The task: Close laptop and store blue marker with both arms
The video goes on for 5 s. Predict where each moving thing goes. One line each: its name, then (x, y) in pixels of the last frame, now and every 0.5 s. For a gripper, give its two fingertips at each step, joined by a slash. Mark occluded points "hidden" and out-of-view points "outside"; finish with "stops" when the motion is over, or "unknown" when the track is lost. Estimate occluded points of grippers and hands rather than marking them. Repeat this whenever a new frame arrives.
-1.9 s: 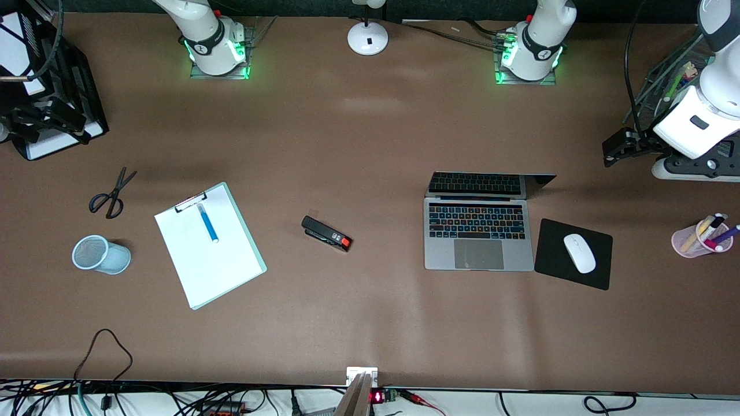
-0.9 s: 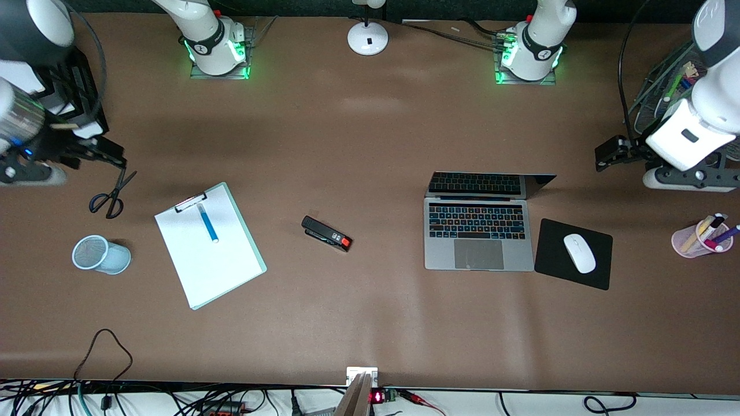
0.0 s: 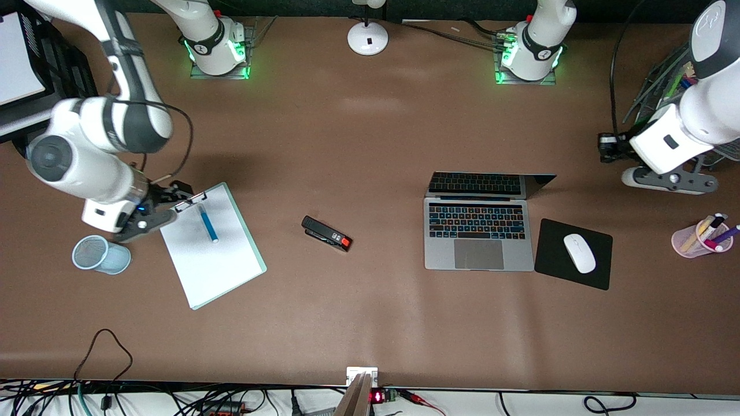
blue marker: (207, 222) (207, 222) (207, 222) (207, 222) (207, 222) (207, 222) (207, 222) (182, 226) (99, 205) (70, 219) (57, 232)
robot's left gripper: (601, 159)/(608, 160) (538, 134)/(538, 134) (494, 140)/(495, 140) (491, 166)/(492, 166) (493, 189)/(493, 189) (495, 220)/(495, 220) (485, 244)/(485, 244) (475, 257)/(475, 257) (473, 263)/(474, 263) (489, 262)/(489, 262) (541, 223)/(543, 224)
robot's right gripper: (155, 217)/(188, 202) (185, 235)/(206, 218) (194, 239)/(208, 227) (209, 245)/(221, 235) (210, 244)/(221, 235) (212, 242)/(218, 237) (212, 242)/(217, 238) (187, 248)/(192, 244) (110, 229)/(116, 225) (79, 228)/(84, 222) (60, 233)/(65, 226)

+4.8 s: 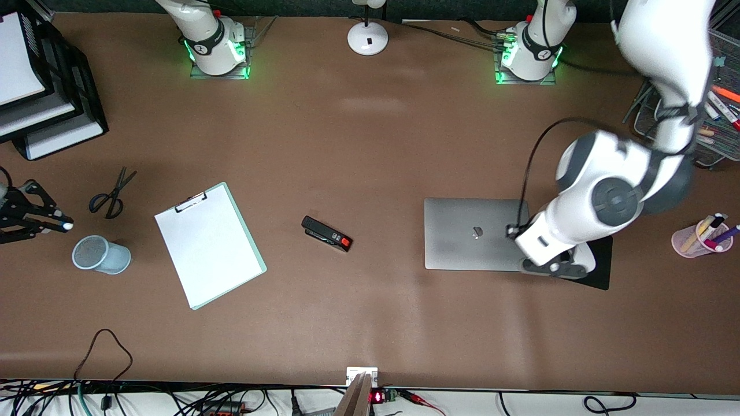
blue marker: (54, 226) (60, 239) (68, 249) (82, 254) (97, 258) stops
robot's left gripper: (518, 242)/(519, 242) (559, 203)/(569, 205) (573, 184)/(615, 187) (575, 177)/(621, 180) (577, 176)/(623, 179) (595, 179)/(640, 180) (595, 182)/(640, 182) (612, 171)/(657, 168) (611, 160)/(656, 157) stops
robot's right gripper: (68, 229)/(72, 222) (63, 241)/(67, 234) (79, 257)/(83, 251) (87, 260)/(91, 254) (78, 269)/(94, 245) (65, 261)/(86, 232) (58, 237)/(85, 214) (56, 192)/(94, 176) (37, 155)/(83, 148) (47, 134)/(94, 132) (46, 135)/(92, 135)

